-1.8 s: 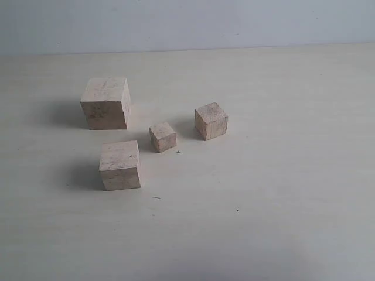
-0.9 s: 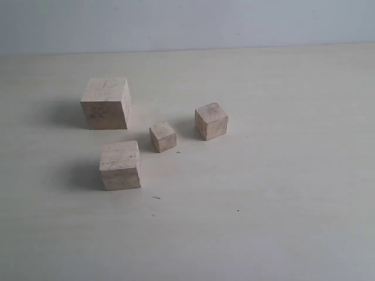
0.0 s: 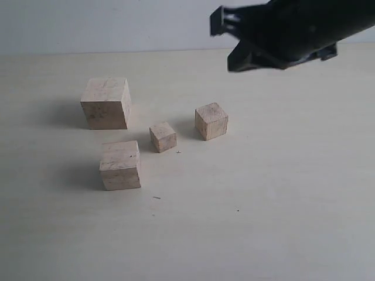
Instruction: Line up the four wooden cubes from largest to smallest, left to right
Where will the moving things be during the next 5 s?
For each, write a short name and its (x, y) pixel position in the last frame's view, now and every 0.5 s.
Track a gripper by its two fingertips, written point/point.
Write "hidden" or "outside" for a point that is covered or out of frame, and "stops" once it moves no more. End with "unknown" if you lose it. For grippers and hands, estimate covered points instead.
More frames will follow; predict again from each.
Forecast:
robot's right gripper: (230, 66)/(230, 66) (213, 71)/(213, 71) (170, 43)/(188, 32) (137, 85)/(182, 61) (125, 76)/(169, 53) (111, 112)/(143, 83) (107, 113)/(125, 81) (104, 92)/(119, 57) (108, 100)/(121, 67) (108, 106)/(120, 73) (110, 106)/(121, 77)

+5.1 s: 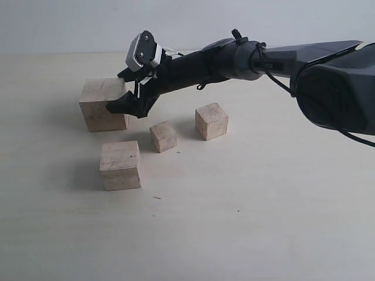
largest wooden cube: (105, 105) (111, 108) (69, 150) (87, 144) (99, 140) (102, 136) (107, 133) stops
second-largest wooden cube: (120, 166) (120, 166) (118, 174) (121, 174) stops
robot's right gripper: (109, 107)/(120, 79) (93, 104)/(102, 77) (44, 155)/(50, 118) (64, 151)/(77, 118) (71, 150)/(82, 116) (82, 144)/(90, 110) (82, 143)/(90, 109) (78, 139)/(87, 97) (72, 107)/(117, 87) (99, 168)/(144, 140) (93, 192)/(136, 165)

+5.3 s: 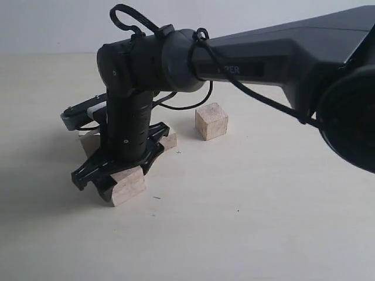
second-largest wooden cube: (121, 177) (148, 156) (159, 155) (161, 161) (154, 148) (149, 139) (145, 139) (144, 137) stops
smallest wooden cube: (163, 137) (163, 137) hidden (162, 136) (160, 127) (158, 118) (157, 116) (157, 114) stops
robot's right gripper: (101, 199)/(139, 174) (136, 176)/(160, 145) (164, 152)/(167, 124) (175, 177)/(174, 152) (165, 163)/(160, 137) (157, 155)/(154, 129) (152, 154)/(151, 128) (150, 150)/(151, 125) (150, 151)/(152, 124) (146, 148)/(153, 113) (172, 108)/(194, 75)

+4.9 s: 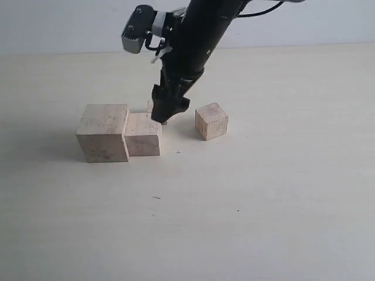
second-largest wooden cube: (143, 135) (143, 135) (143, 135) (143, 135) (143, 135) (143, 134) (143, 134) (139, 134) (135, 136) stops
second-smallest wooden cube: (212, 121) (212, 121) (212, 121) (210, 119) (201, 122) (185, 130) (174, 135) (171, 136) (167, 140) stops
robot's right gripper: (155, 120)/(166, 85) (190, 112)/(227, 87) (199, 127)/(238, 108) (208, 130)/(233, 120) (199, 139)/(209, 121) (191, 148)/(193, 128) (183, 145)/(186, 125) (180, 146)/(183, 127) (176, 151)/(180, 132) (173, 149)/(184, 127) (190, 139)/(203, 114)

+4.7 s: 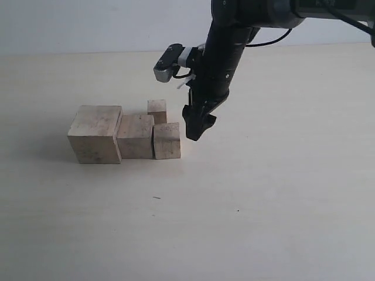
robot's right gripper: (190, 138)/(202, 114) (187, 141)/(202, 118) (181, 139)/(197, 116) (179, 132)/(197, 109) (192, 127)/(211, 104) (161, 76)/(195, 71) (140, 88)/(174, 85) (142, 102)/(174, 99) (150, 101)/(165, 100) (145, 89)/(163, 87) (134, 101)/(169, 100)

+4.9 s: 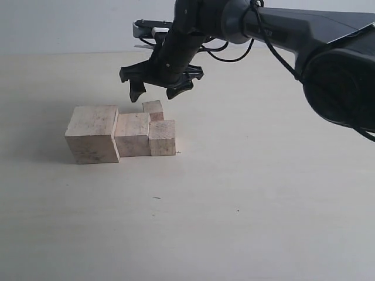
smallest wooden cube: (154, 112) (168, 89) (183, 65) (212, 88) (209, 127) (198, 137) (195, 138) (194, 139) (193, 140) (191, 139) (188, 139)
robot's right gripper: (133, 97)/(168, 96) (141, 108)/(165, 107) (170, 73)/(189, 65) (201, 67)/(213, 58) (205, 135)/(204, 120) (191, 145)/(190, 129) (188, 142)/(188, 126) (189, 139)/(193, 119) (219, 130)/(229, 110) (211, 142)/(222, 123) (202, 138)/(215, 120)

